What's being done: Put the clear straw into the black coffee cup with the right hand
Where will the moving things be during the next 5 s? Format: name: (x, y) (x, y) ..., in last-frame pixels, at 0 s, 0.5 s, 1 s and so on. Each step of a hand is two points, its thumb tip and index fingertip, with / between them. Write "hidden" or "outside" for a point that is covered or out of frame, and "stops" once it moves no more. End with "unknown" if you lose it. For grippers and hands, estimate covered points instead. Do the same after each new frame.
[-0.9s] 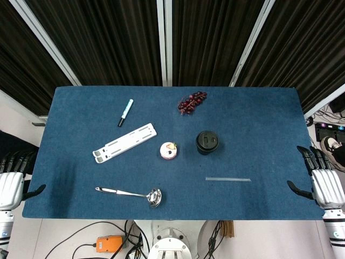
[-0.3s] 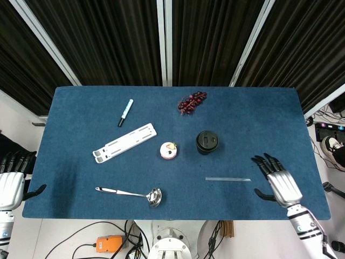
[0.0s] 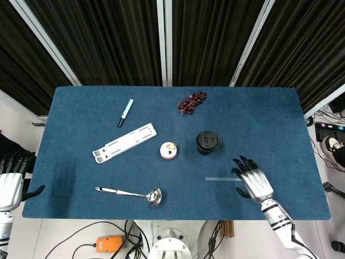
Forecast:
clear straw: (228, 179) (228, 179) (228, 179) (228, 175) (224, 155) (209, 132) (207, 132) (206, 132) (211, 135) (216, 139) (216, 139)
right robot hand: (236, 188)/(232, 172) (227, 182)/(222, 170) (225, 181)/(220, 170) (225, 177)/(220, 168) (221, 159)/(220, 152) (211, 143)/(208, 129) (208, 141)/(206, 129) (207, 140)/(206, 129) (213, 139)/(212, 126) (236, 141)/(237, 116) (280, 161)/(284, 132)

